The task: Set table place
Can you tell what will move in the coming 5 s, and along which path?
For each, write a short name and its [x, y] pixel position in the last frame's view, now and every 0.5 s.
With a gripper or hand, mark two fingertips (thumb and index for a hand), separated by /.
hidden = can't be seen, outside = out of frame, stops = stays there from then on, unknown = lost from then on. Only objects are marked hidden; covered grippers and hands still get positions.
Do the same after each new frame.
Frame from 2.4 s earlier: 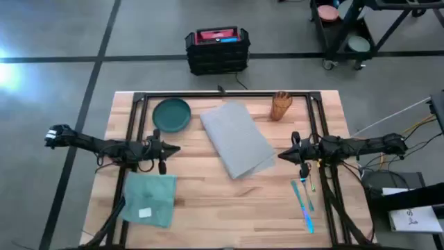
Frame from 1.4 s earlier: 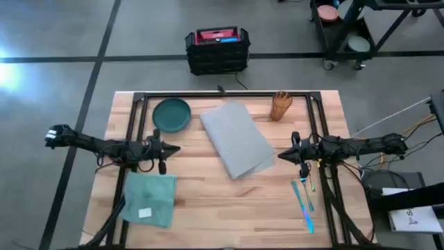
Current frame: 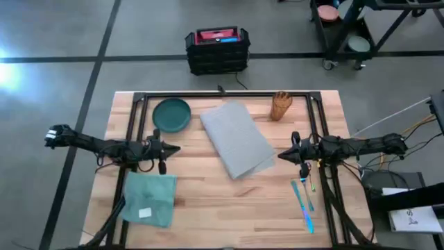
gray placemat: [237, 140] [237, 140] [237, 140] [237, 140] [237, 140] [237, 143] [236, 150] stops
left gripper: [180, 147]/[180, 149] [193, 147]/[193, 149] [205, 146]/[205, 149] [218, 146]/[218, 149] [234, 154]/[234, 157] [230, 160]/[231, 163] [226, 166]/[227, 169] [231, 165]/[234, 174] [237, 167]/[240, 179] [240, 172]/[244, 183] [241, 174]/[244, 184]
right gripper: [278, 155]/[278, 156] [278, 153]/[278, 154] [278, 151]/[278, 153] [277, 149]/[277, 151] [273, 152]/[273, 153] [273, 155]/[273, 156] [271, 155]/[271, 156] [271, 157]/[271, 161] [271, 162]/[271, 168] [271, 167]/[272, 176] [271, 170]/[272, 179]

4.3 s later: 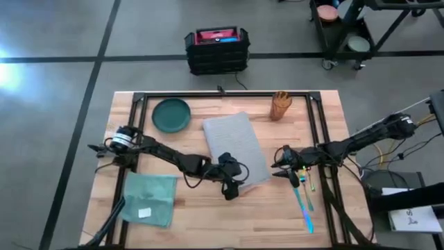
gray placemat: [236, 151] [236, 151] [236, 151] [235, 149] [235, 146] [235, 142] [235, 140] [234, 139] [234, 138] [234, 140] [233, 142]
left gripper: [240, 171]/[243, 183] [241, 173]/[244, 184] [241, 175]/[244, 184] [239, 177]/[243, 182] [239, 175]/[242, 178] [238, 173]/[241, 175] [236, 171]/[238, 172] [233, 169]/[236, 170] [233, 168]/[235, 169] [224, 169]/[226, 171] [210, 176]/[213, 178]
right gripper: [271, 166]/[272, 174] [271, 169]/[272, 178] [270, 172]/[271, 181] [268, 172]/[269, 181] [266, 171]/[268, 181] [265, 171]/[267, 181] [260, 171]/[262, 179] [256, 169]/[257, 176] [258, 166]/[259, 171] [261, 166]/[262, 169] [262, 167]/[263, 169]

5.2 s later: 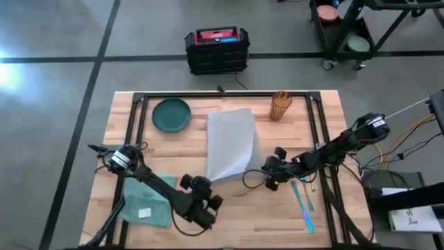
gray placemat: [232, 143] [236, 142] [238, 142] [238, 142] [238, 142] [238, 142] [237, 140] [225, 148] [215, 157] [214, 163] [214, 164]
left gripper: [205, 179]/[208, 181] [189, 172]/[202, 171] [183, 167]/[198, 168] [214, 171]/[222, 174] [230, 174]/[237, 178] [235, 172]/[239, 174] [219, 159]/[221, 161] [202, 163]/[204, 165] [190, 170]/[193, 172] stops
right gripper: [262, 167]/[263, 169] [263, 167]/[264, 169] [263, 168]/[264, 170] [262, 169]/[263, 171] [262, 169]/[262, 171] [262, 169]/[262, 171] [261, 169]/[262, 171] [262, 174]/[263, 176] [266, 178]/[266, 180] [267, 178]/[268, 180] [263, 173]/[264, 176]

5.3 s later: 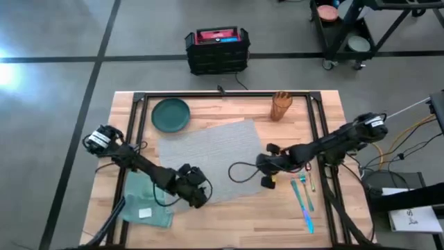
gray placemat: [214, 164] [228, 173] [242, 181] [241, 181] [239, 181] [238, 181] [237, 181] [236, 181] [233, 180] stops
left gripper: [194, 170]/[196, 172] [198, 175]/[200, 177] [202, 179]/[204, 181] [198, 175]/[200, 178] [193, 174]/[195, 176] [192, 169]/[194, 172] [193, 164]/[194, 167] [193, 159]/[194, 161] [192, 156]/[193, 158] [188, 159]/[189, 162] [178, 172]/[179, 178]
right gripper: [259, 165]/[260, 167] [270, 174]/[271, 176] [281, 183]/[282, 185] [276, 181]/[277, 183] [272, 180]/[272, 182] [269, 176]/[270, 179] [268, 171]/[269, 173] [267, 166]/[268, 168] stops

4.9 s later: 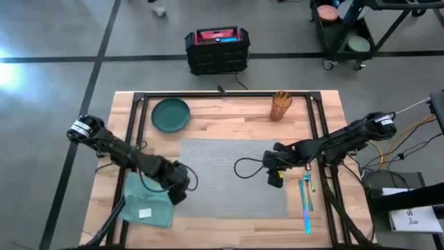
teal cloth napkin: [148, 199] [148, 199] [149, 199] [150, 199] [160, 197] [181, 190] [197, 181] [202, 176] [206, 172] stops
small white dish: hidden hidden hidden hidden hidden hidden hidden hidden hidden [322, 13] [330, 29]
left gripper: [180, 172]/[181, 176] [173, 174]/[172, 185] [172, 178]/[171, 185] [173, 179]/[173, 181] [175, 176]/[176, 178] [185, 173]/[187, 175] [198, 171]/[199, 173] [202, 168]/[203, 170] [205, 165]/[206, 167] stops
right gripper: [266, 165]/[267, 167] [266, 165]/[266, 167] [266, 165]/[266, 167] [265, 164]/[266, 167] [259, 165]/[259, 172] [241, 169]/[241, 181] [226, 174]/[226, 183] [224, 174]/[224, 180] [223, 174]/[223, 177] [236, 163]/[237, 165] [234, 172]/[234, 176]
person's hand: outside outside outside outside outside outside outside outside outside [324, 11]/[320, 15] [332, 27]/[329, 32]

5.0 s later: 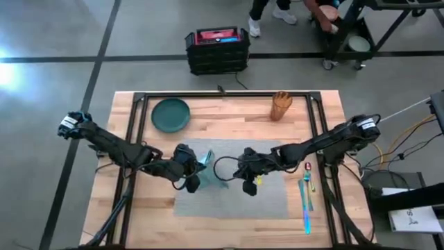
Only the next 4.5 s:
teal cloth napkin: [207, 172] [207, 172] [207, 172] [210, 172] [213, 172] stops
left gripper: [205, 166]/[206, 168] [205, 166]/[206, 168] [205, 166]/[206, 169] [203, 168]/[205, 174] [202, 170]/[204, 178] [220, 186]/[225, 193] [223, 176]/[228, 184] [224, 173]/[229, 181] [227, 171]/[231, 177] [225, 171]/[227, 173]
right gripper: [234, 172]/[234, 176] [229, 173]/[228, 179] [226, 172]/[225, 180] [230, 170]/[230, 175] [234, 168]/[235, 170] stops

